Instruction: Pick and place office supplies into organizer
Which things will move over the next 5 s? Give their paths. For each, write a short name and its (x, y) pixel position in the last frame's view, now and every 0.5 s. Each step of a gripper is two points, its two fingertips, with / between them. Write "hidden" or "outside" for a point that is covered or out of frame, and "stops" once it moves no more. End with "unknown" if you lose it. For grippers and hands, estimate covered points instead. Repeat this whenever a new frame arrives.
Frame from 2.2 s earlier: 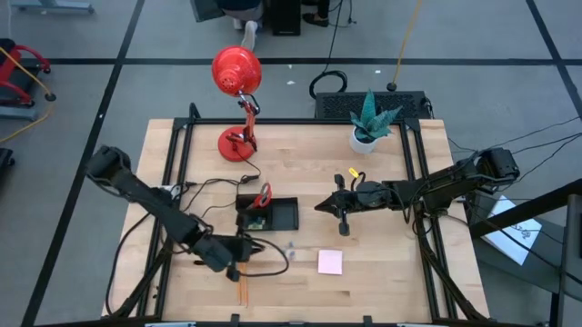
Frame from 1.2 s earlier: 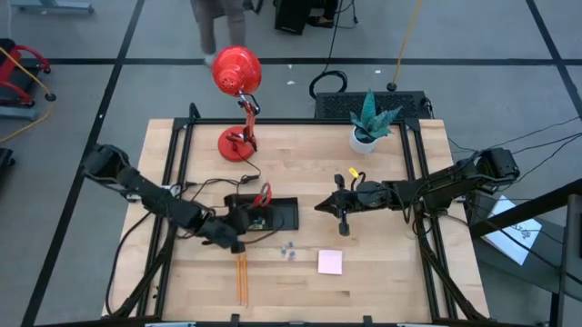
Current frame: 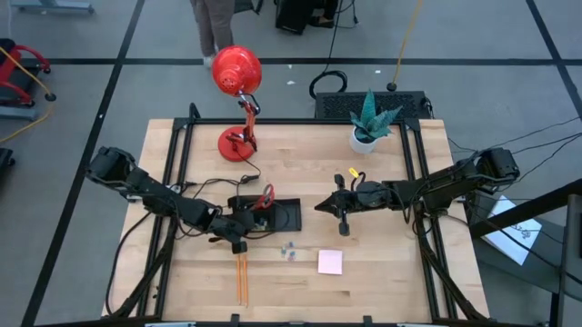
robot's left gripper: (256, 224)/(256, 226) (258, 223)/(259, 228) (259, 223)/(259, 229) (266, 230)/(265, 236) (277, 266)/(277, 267) (288, 265)/(288, 266) (289, 254)/(285, 265) (294, 254)/(291, 262) (292, 256)/(290, 264) (290, 262)/(287, 270) (289, 261)/(286, 269)

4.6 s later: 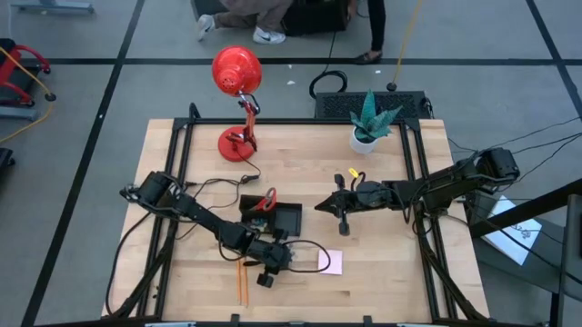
robot's left gripper: (289, 262)/(287, 270) (289, 261)/(287, 268) (289, 264)/(288, 267) (288, 258)/(286, 263) (267, 237)/(267, 241) (263, 234)/(262, 239) (250, 223)/(250, 226) (252, 224)/(252, 227) (253, 221)/(253, 225) (257, 221)/(257, 230) (246, 252)/(247, 257)

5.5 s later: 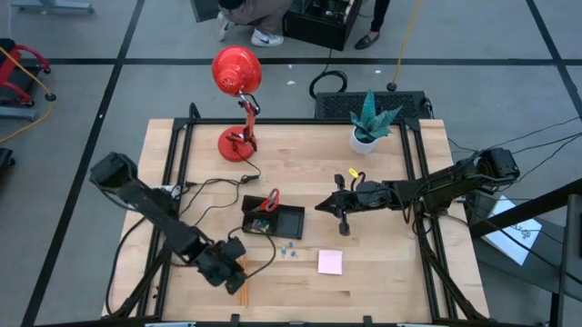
orange pencil: (246, 277) (246, 277) (246, 277) (246, 277) (246, 277) (240, 274) (234, 271) hidden hidden (265, 204) hidden
orange pencil: (238, 275) (237, 275) (236, 274) (236, 273) (236, 272) (228, 264) (217, 254) (217, 251) stops
robot's left gripper: (245, 270)/(247, 276) (241, 270)/(248, 279) (241, 256)/(246, 261) (244, 256)/(249, 261) (243, 254)/(248, 259) (245, 254)/(247, 256) (249, 255)/(249, 255) (279, 260)/(279, 261) (277, 218)/(277, 220) (279, 197)/(280, 199) (268, 190)/(268, 192)

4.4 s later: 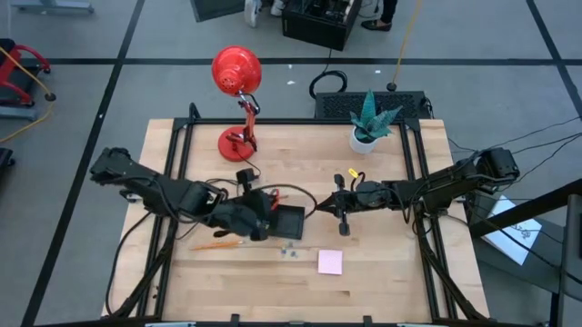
robot's left gripper: (276, 196)/(276, 198) (269, 191)/(270, 192) (266, 194)/(266, 195) (263, 195)/(263, 196) (259, 197)/(259, 198) (261, 200)/(262, 201) (262, 202)/(263, 207) (265, 198)/(266, 203) (239, 227)/(239, 233) (237, 245)/(237, 251) (236, 238)/(237, 250)

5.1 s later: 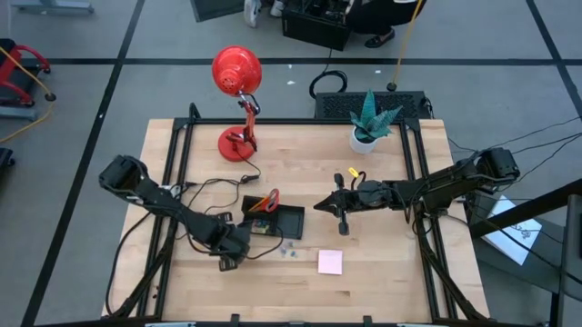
orange pencil: (217, 246) (217, 246) (217, 246) hidden hidden hidden hidden hidden (256, 202) stops
robot's left gripper: (234, 238)/(235, 249) (235, 238)/(236, 245) (236, 241)/(236, 243) (249, 253)/(249, 254) (265, 235)/(264, 237) (272, 199)/(272, 200) (272, 196)/(272, 198) (268, 197)/(268, 199) (263, 195)/(263, 197) stops

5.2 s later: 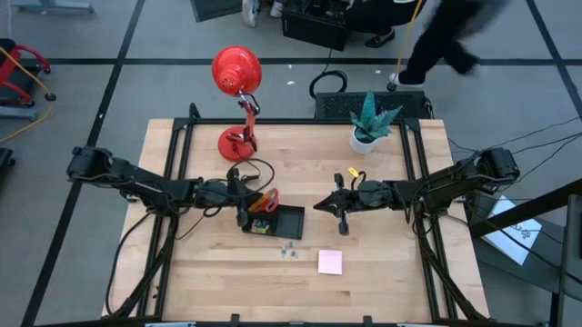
robot's left gripper: (263, 195)/(263, 196) (260, 188)/(261, 191) (237, 209)/(237, 210) (233, 227)/(233, 228) (232, 227)/(232, 228) (234, 223)/(234, 225) (233, 228)/(233, 230) stops
robot's right gripper: (313, 207)/(313, 207) (313, 207)/(313, 207) (314, 208)/(314, 208) (317, 223)/(317, 223) (336, 264)/(333, 249) (340, 281)/(334, 263) (327, 282)/(326, 265) (340, 268)/(341, 253) (336, 268)/(337, 255) (334, 264)/(334, 264) (332, 261)/(332, 261)

